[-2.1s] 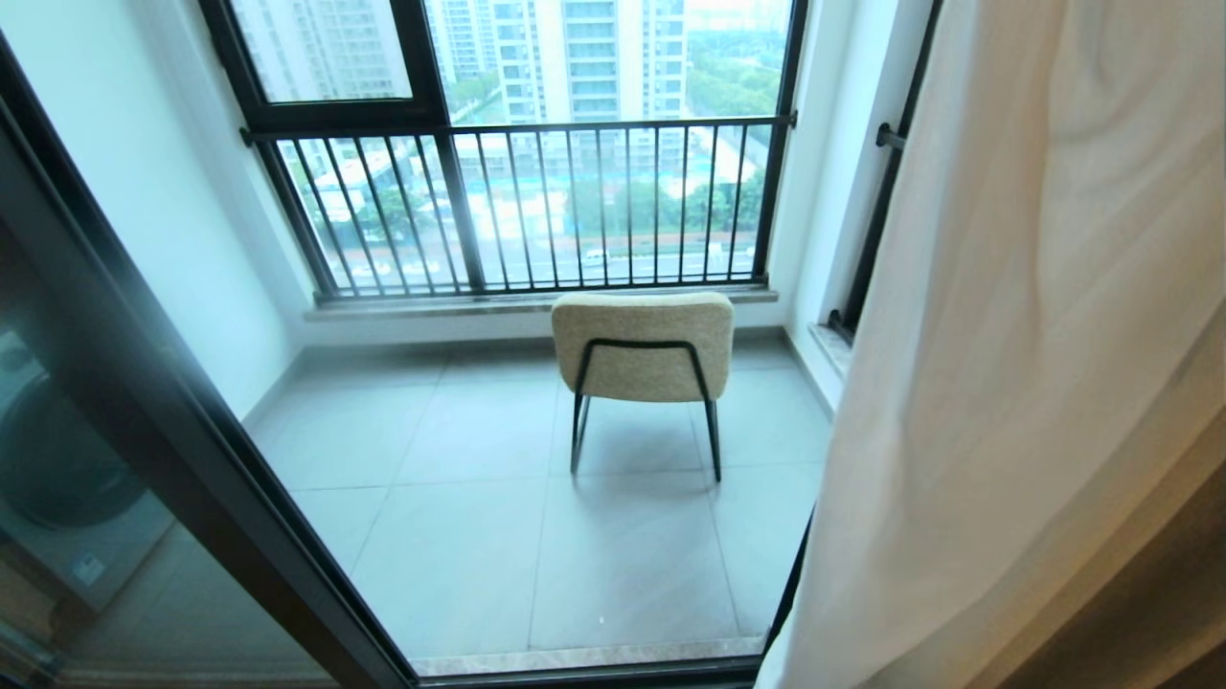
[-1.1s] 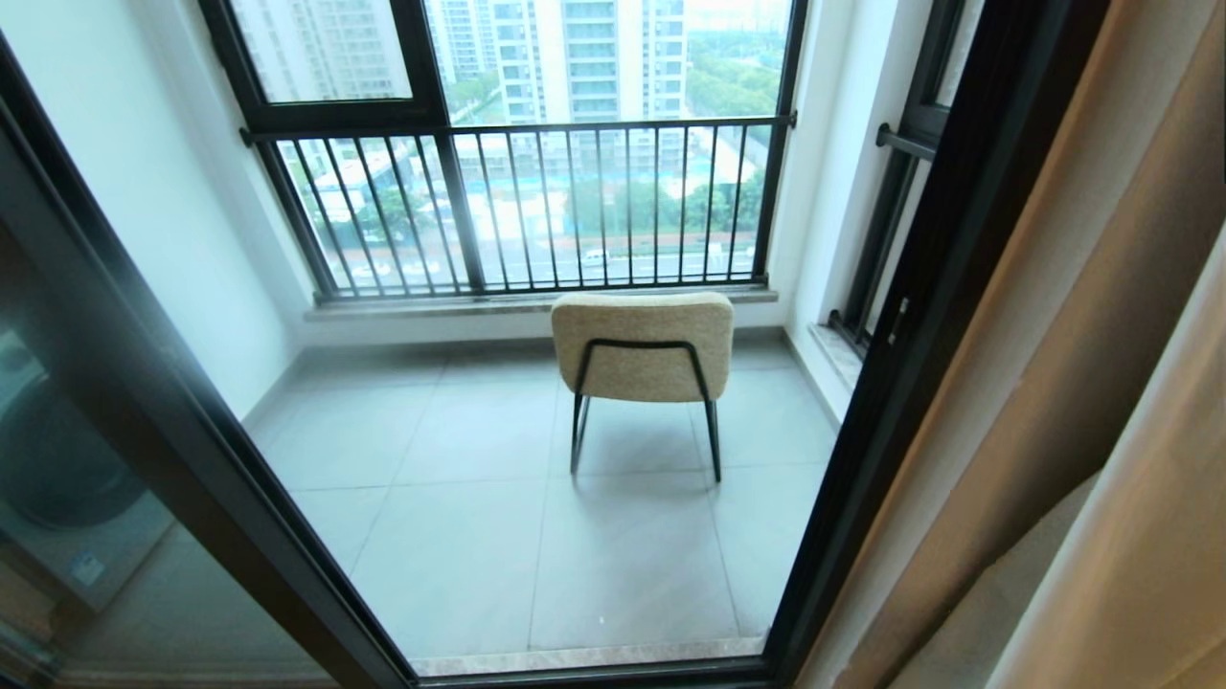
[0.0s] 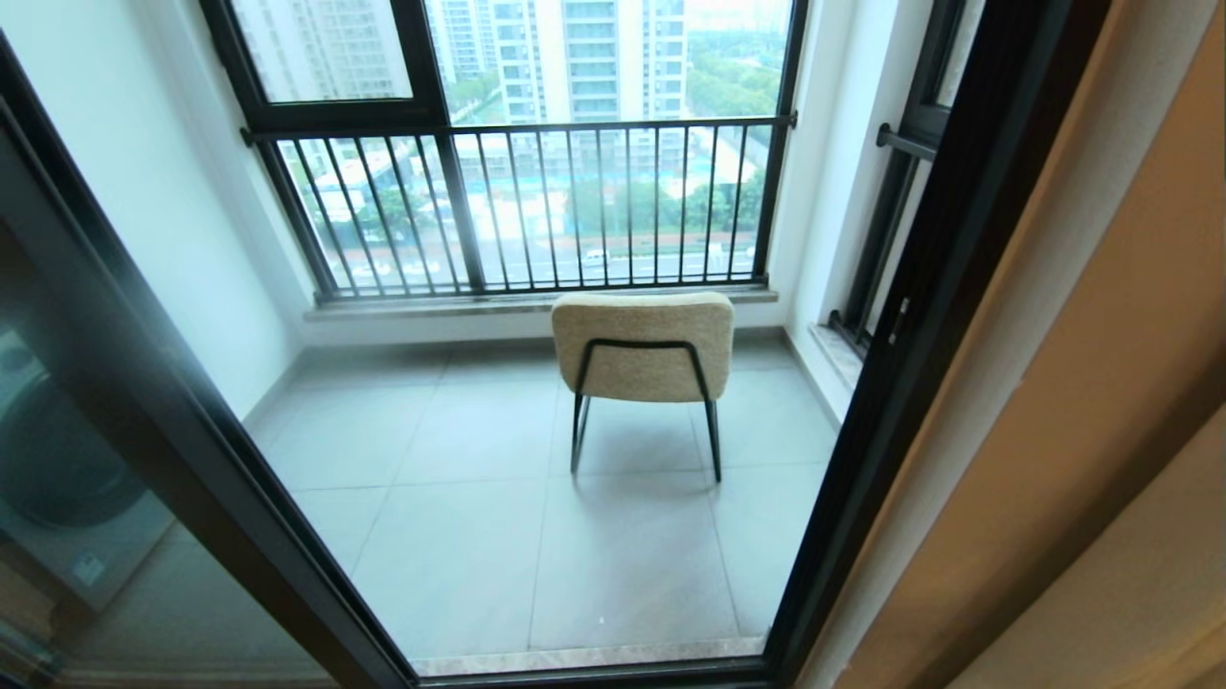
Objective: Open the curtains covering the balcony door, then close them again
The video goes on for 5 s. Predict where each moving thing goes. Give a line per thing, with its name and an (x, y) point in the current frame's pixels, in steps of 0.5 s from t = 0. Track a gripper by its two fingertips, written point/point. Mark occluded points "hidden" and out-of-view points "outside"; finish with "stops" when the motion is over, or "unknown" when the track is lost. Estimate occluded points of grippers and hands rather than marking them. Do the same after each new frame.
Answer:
brown curtain: (1088, 444) (1087, 444) (1073, 436) (1063, 424) (1056, 415) stops

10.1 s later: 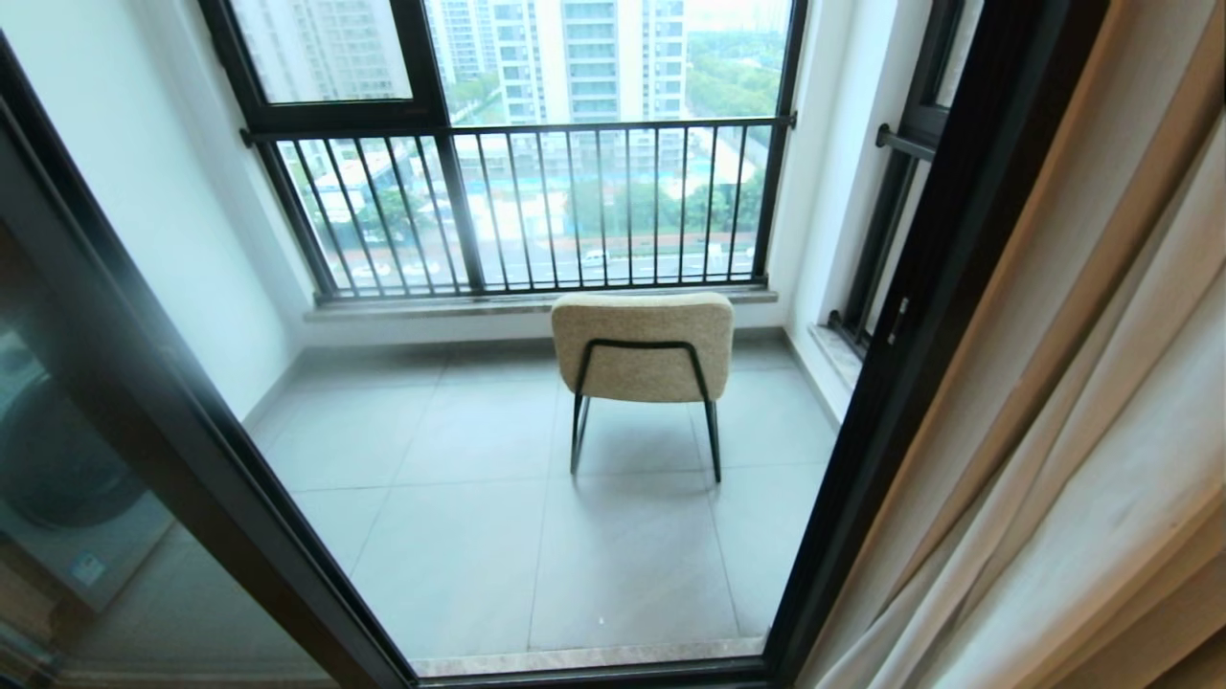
white sheer curtain: (1080, 469) (1077, 465) (1075, 458) (1073, 451) (1074, 440) (1078, 443) (1081, 448) (1091, 458) (1089, 425) (1078, 409) (1066, 403)
brown curtain: (1054, 411) (1054, 411) (1047, 403) (1040, 394) (1027, 383) (1032, 385) (1042, 390) (1074, 422) (1124, 517) (1148, 577) (1157, 612)

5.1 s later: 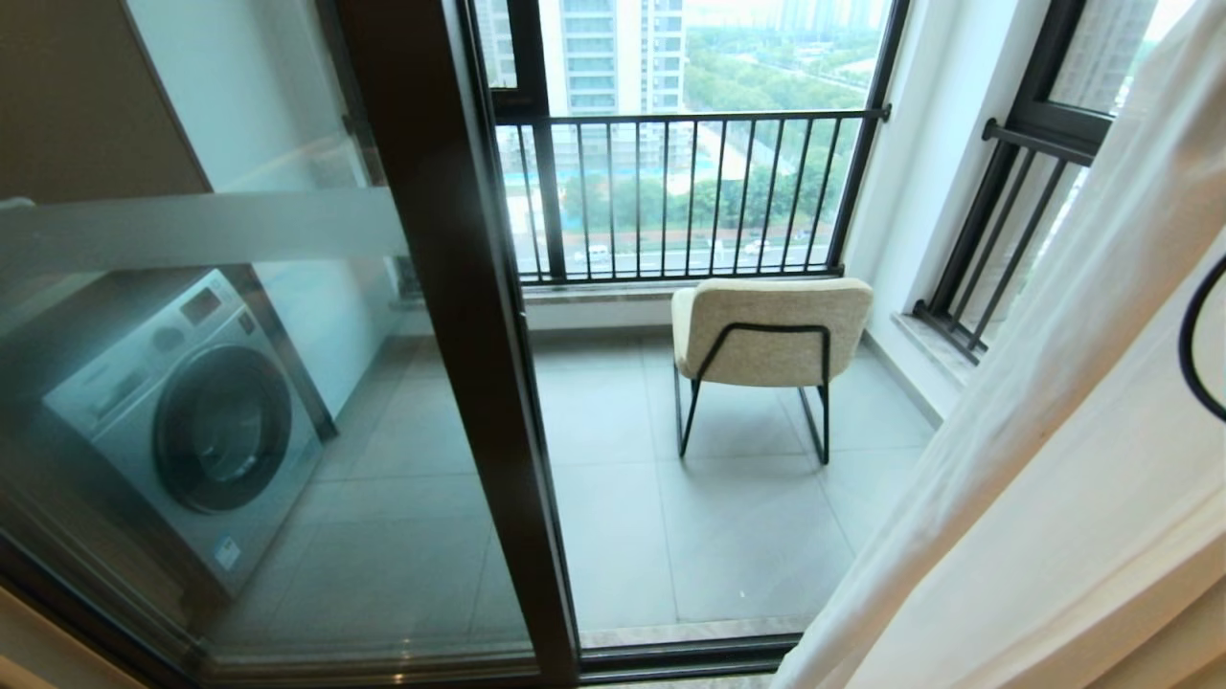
white sheer curtain: (1063, 402) (1073, 400) (1079, 398) (1078, 398) (1071, 398) (1063, 398) (1063, 392) (1059, 376) (1041, 362) (999, 351) (946, 345)

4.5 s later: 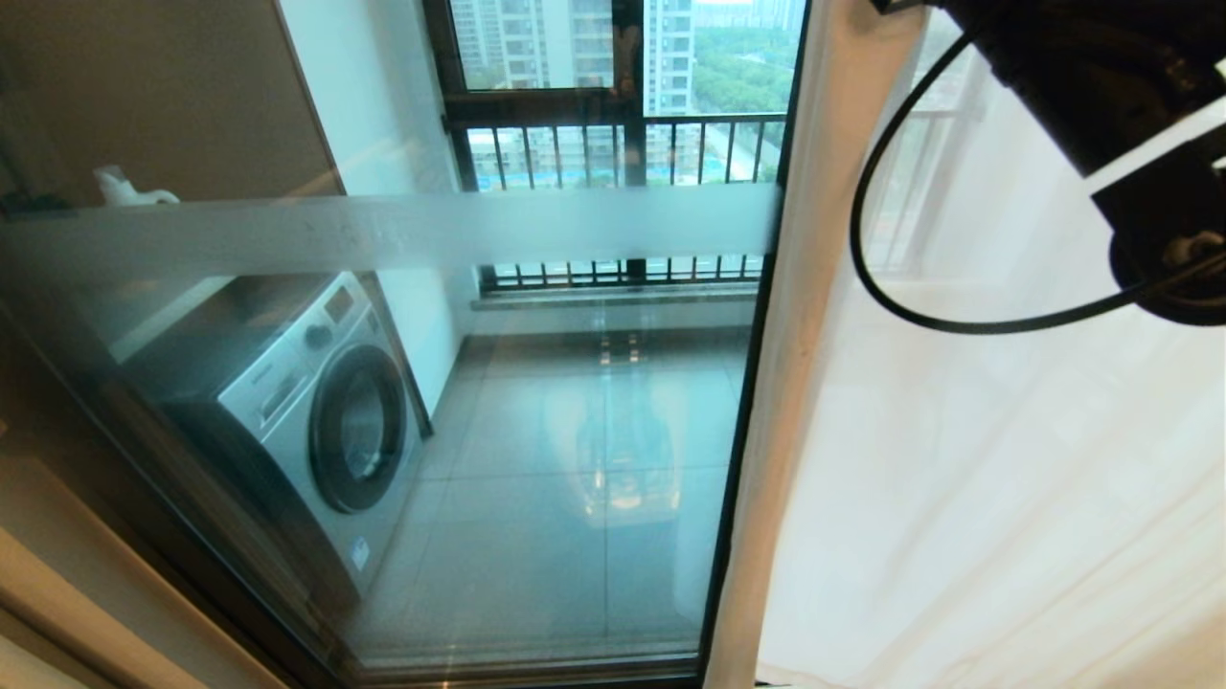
white sheer curtain: (996, 350) (942, 345) (902, 344) (893, 342) (906, 344) (933, 348) (950, 351) (966, 354) (990, 359) (1027, 366) (1052, 372)
robot gripper: outside outside outside (544, 0)/(567, 0) outside outside outside (680, 29)/(791, 0) (763, 114)/(880, 64) (868, 293)/(988, 216) (974, 428)/(1096, 336)

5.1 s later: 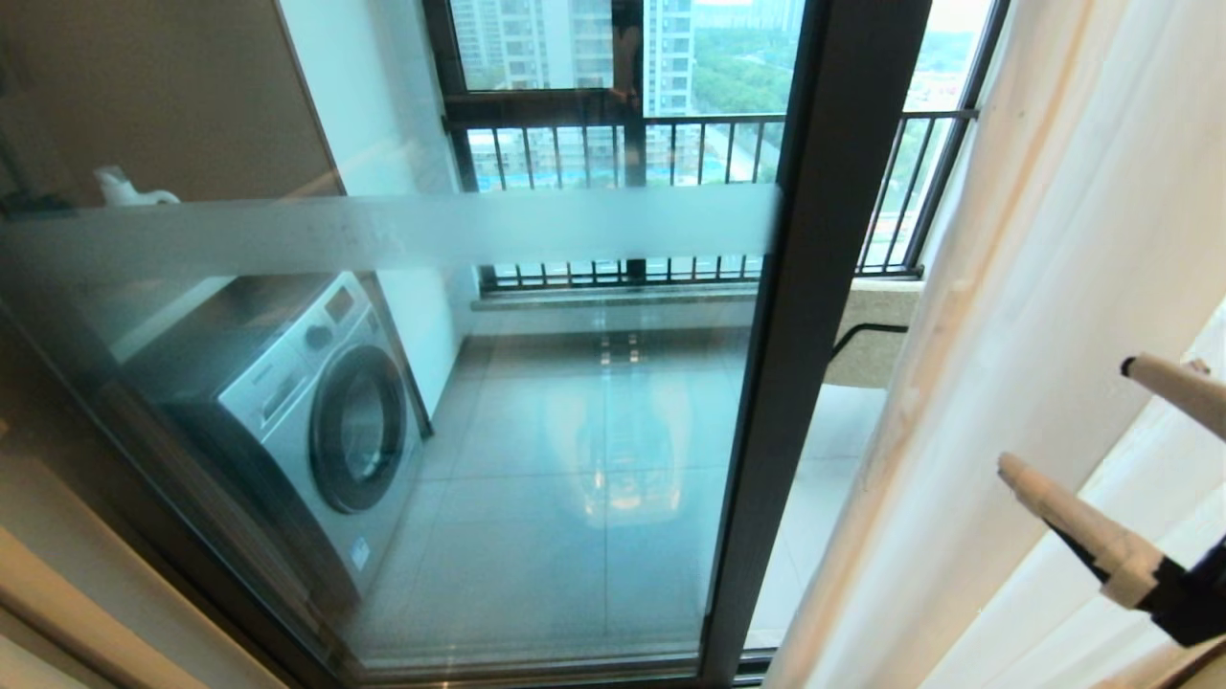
white sheer curtain: (1057, 373) (1042, 371) (1027, 369) (1015, 367) (1017, 367) (1021, 367) (1026, 367) stops
robot gripper: (1002, 461)/(1124, 366) (1068, 493)/(1160, 406) (1135, 525)/(1196, 446) (1189, 553)/(1224, 481) (1195, 585)/(1224, 515) outside outside outside outside outside outside

